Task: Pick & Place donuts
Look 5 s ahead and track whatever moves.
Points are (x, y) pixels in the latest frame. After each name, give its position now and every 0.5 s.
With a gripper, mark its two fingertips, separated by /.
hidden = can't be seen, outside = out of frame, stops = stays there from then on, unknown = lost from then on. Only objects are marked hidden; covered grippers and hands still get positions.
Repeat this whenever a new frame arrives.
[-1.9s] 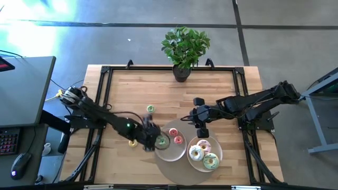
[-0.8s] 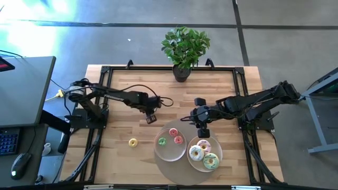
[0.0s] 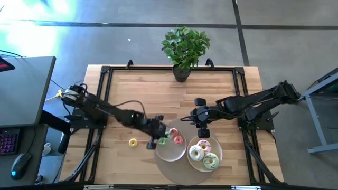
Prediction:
small green donut: (168, 135) (174, 147) (174, 152) stops
small yellow donut: (133, 142) (133, 142) (133, 142) hidden hidden hidden hidden hidden (164, 154) stops
robot's left gripper: (167, 136)/(167, 136) (173, 150)/(172, 151) (172, 147)/(170, 152) (146, 132)/(146, 137) (130, 142)/(132, 146) (135, 143)/(135, 143) (158, 143)/(158, 143) (161, 148)/(160, 151) (159, 134)/(159, 138) (139, 107)/(139, 109) (132, 103)/(132, 105)
robot's right gripper: (191, 123)/(190, 119) (191, 123)/(190, 119) (191, 123)/(190, 119) (191, 123)/(190, 119) (191, 123)/(190, 119) (190, 123)/(189, 118) (189, 123)/(188, 118) (189, 123)/(188, 118) (190, 122)/(189, 117) (206, 112)/(205, 107) (216, 118)/(215, 114)

